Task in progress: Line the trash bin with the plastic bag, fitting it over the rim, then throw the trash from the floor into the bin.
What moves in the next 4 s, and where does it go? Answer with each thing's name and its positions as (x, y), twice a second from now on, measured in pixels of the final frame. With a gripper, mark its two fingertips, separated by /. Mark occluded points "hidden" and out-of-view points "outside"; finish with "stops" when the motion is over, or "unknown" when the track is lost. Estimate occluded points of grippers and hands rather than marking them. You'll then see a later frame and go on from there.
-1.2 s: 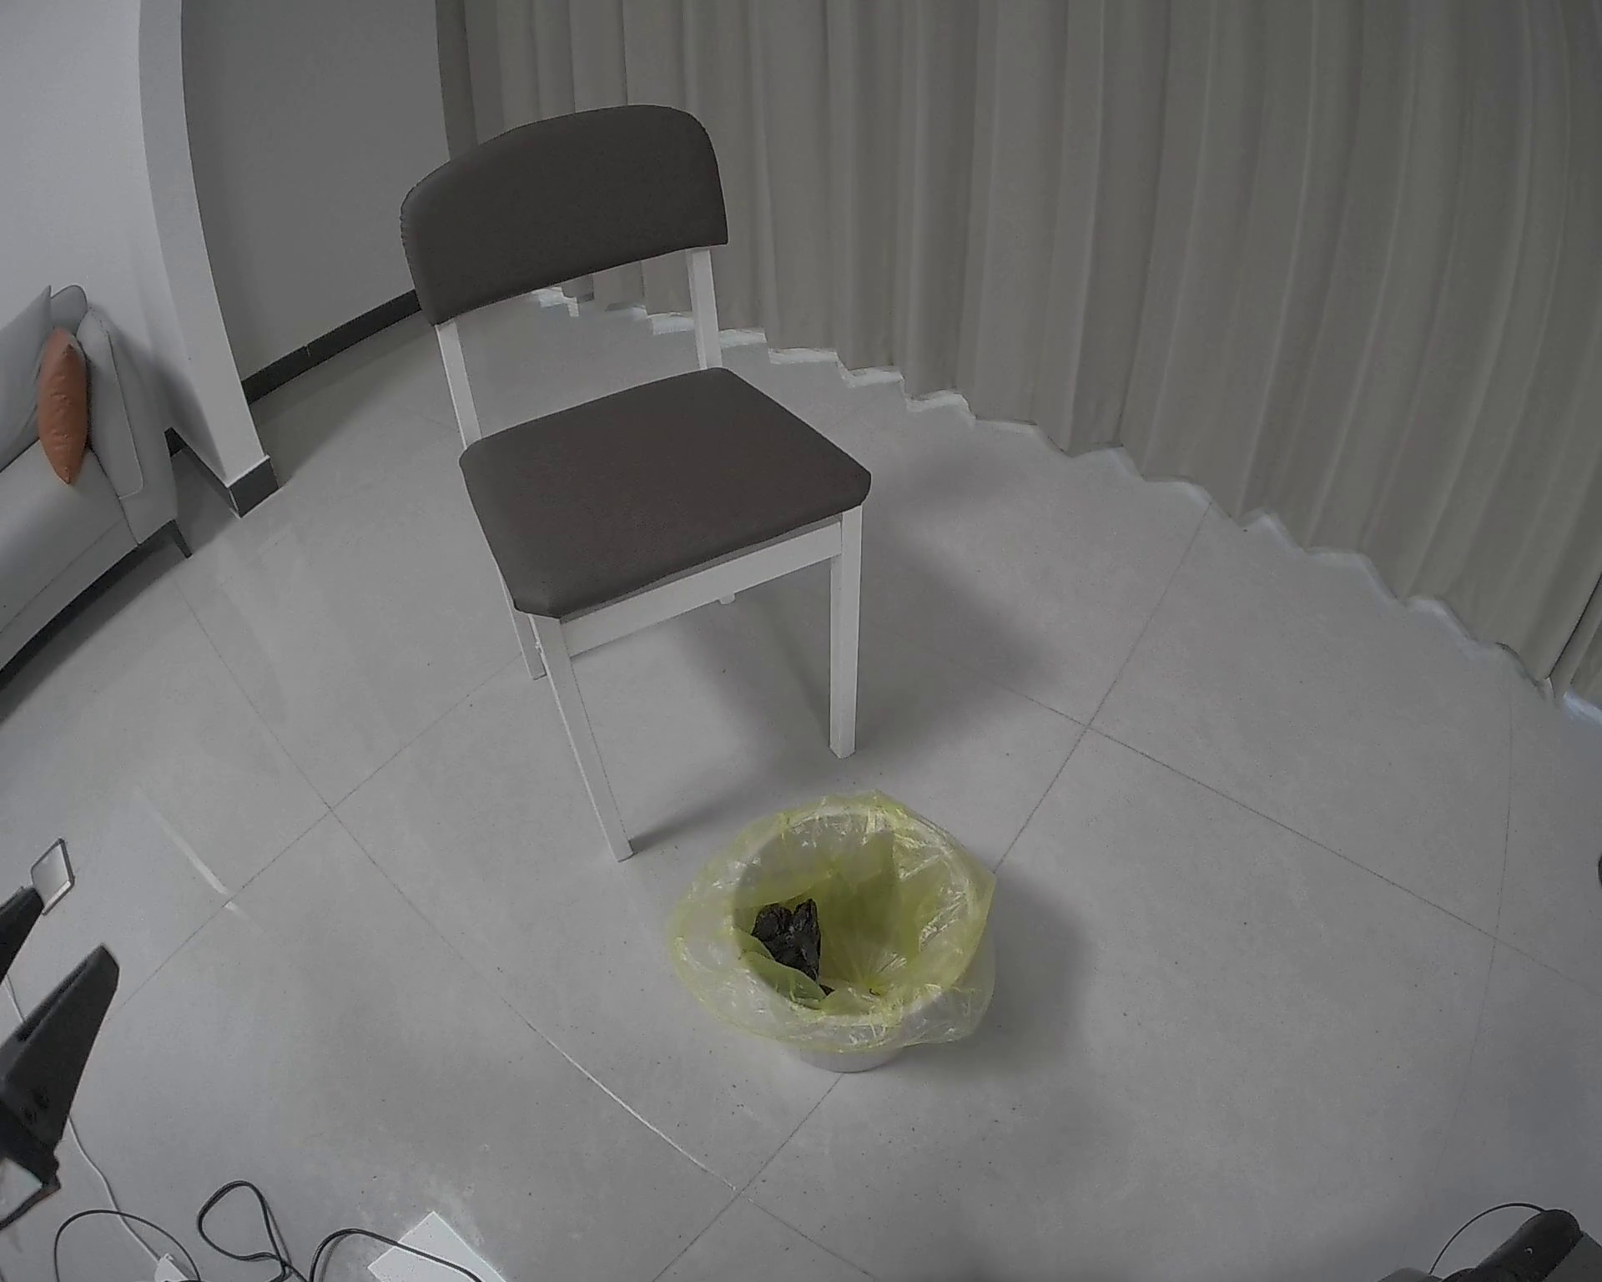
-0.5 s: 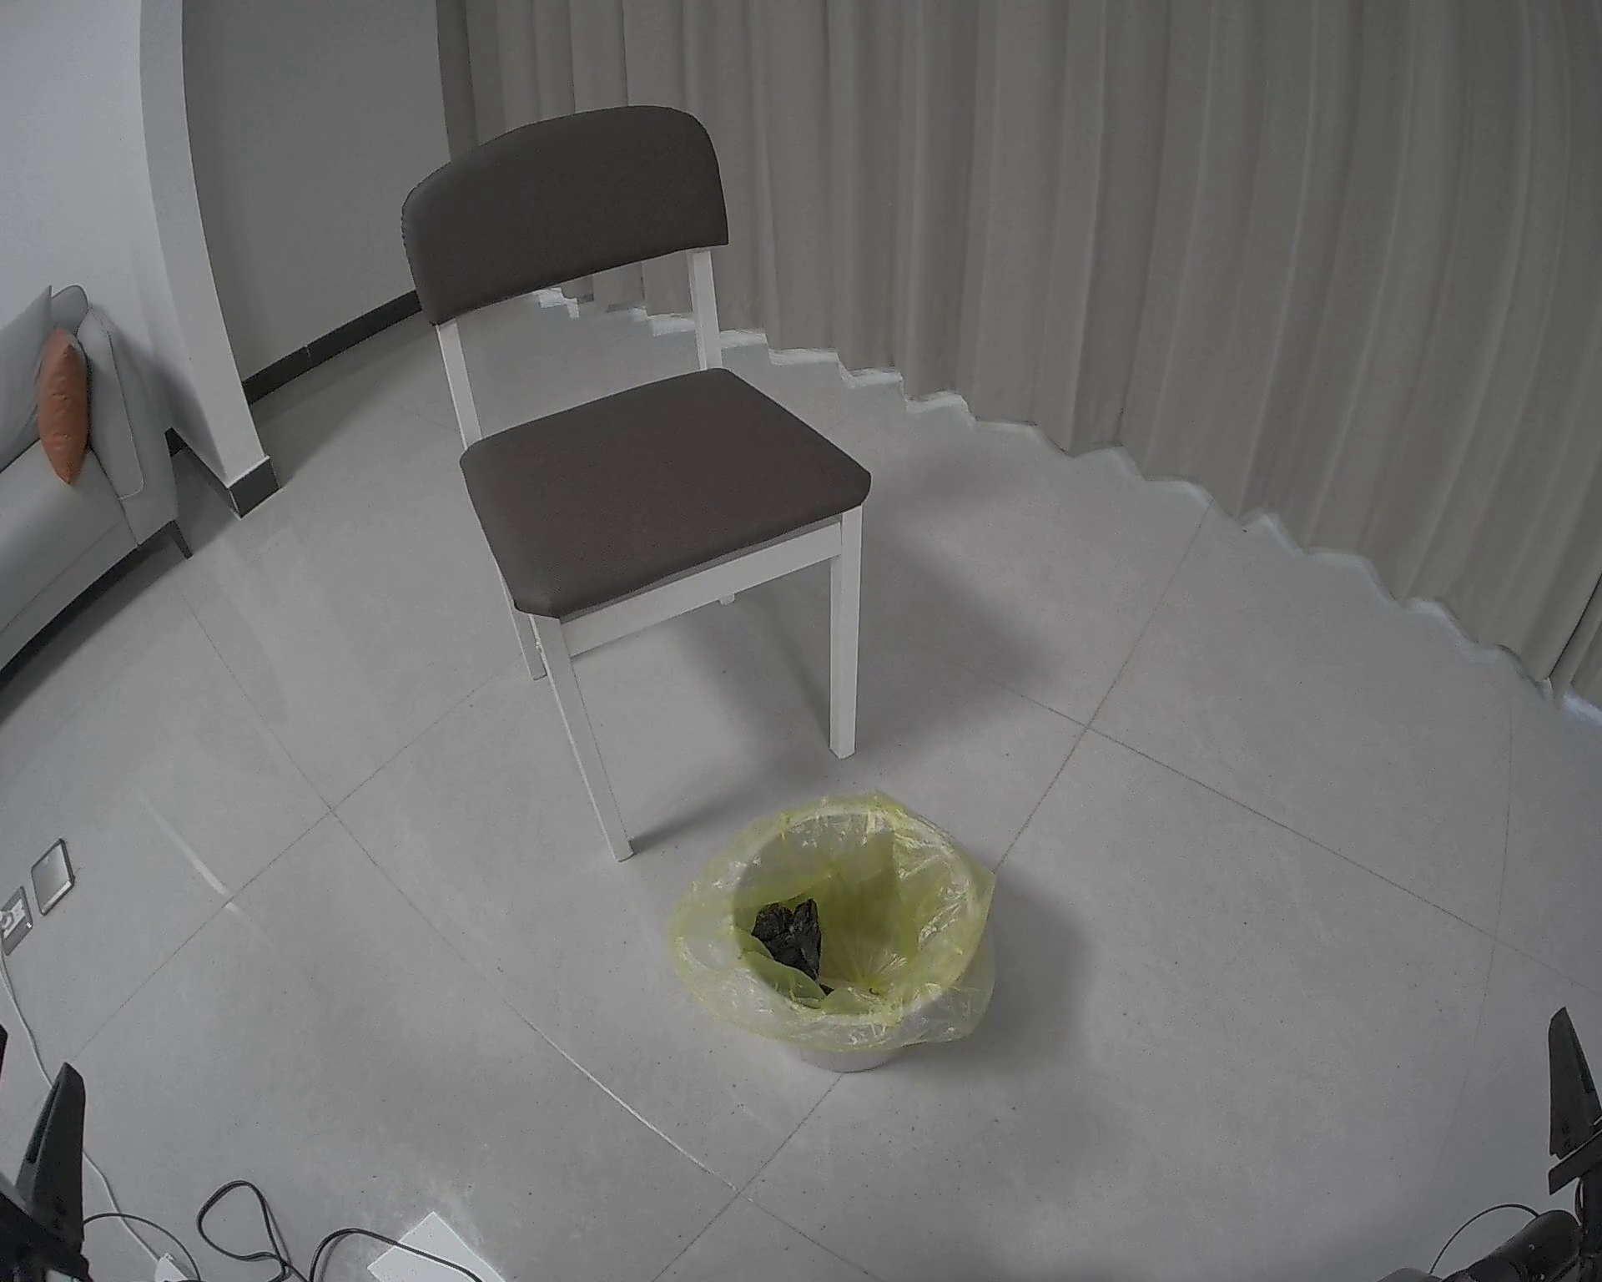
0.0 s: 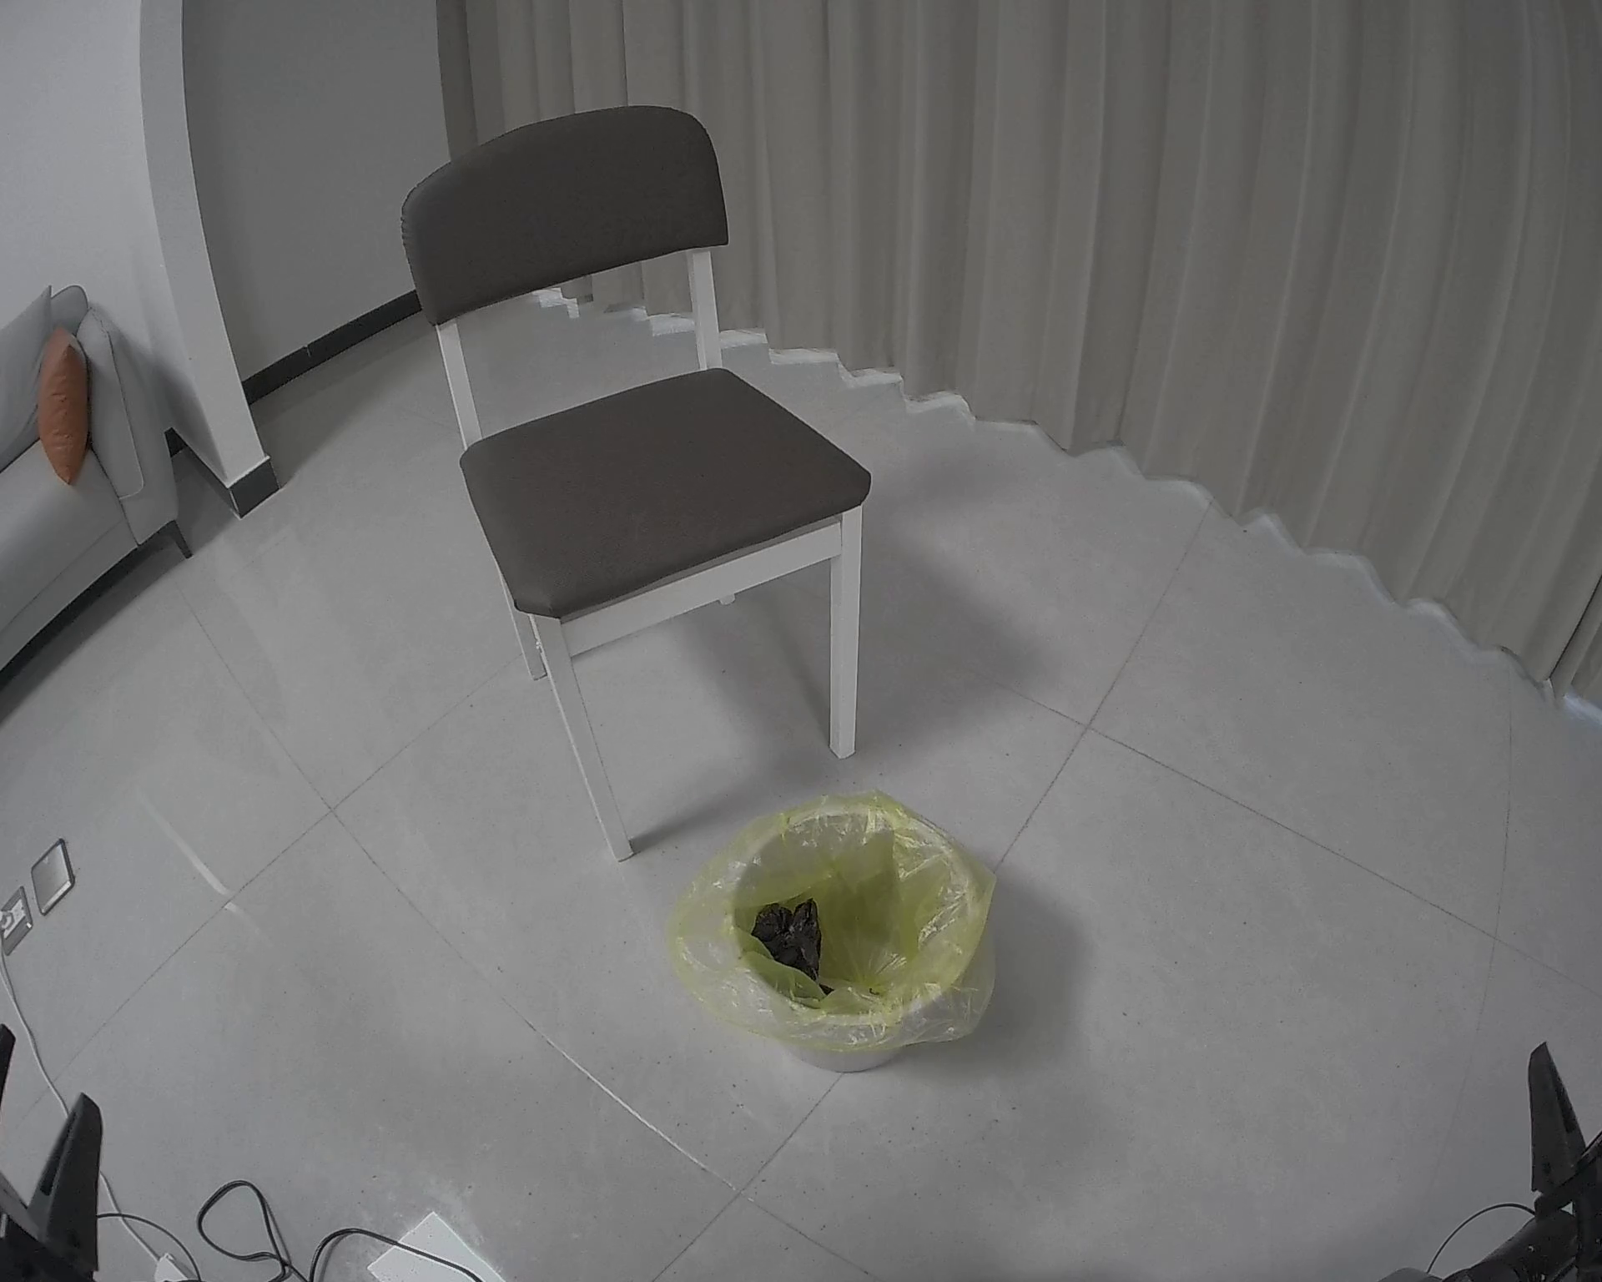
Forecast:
robot's left gripper: (15, 1035)/(100, 1108) (46, 1049)/(160, 1152) (16, 1013)/(158, 1143) (33, 1008)/(132, 1107) (76, 1061)/(184, 1121) (95, 1066)/(219, 1154) stops
robot's right gripper: (1545, 1042)/outside (1521, 1065)/outside (1584, 1007)/outside outside (1582, 1005)/outside (1497, 1088)/(1587, 1023) (1497, 1089)/(1585, 1022) (1498, 1088)/(1586, 1020) (1506, 1079)/(1591, 1019)

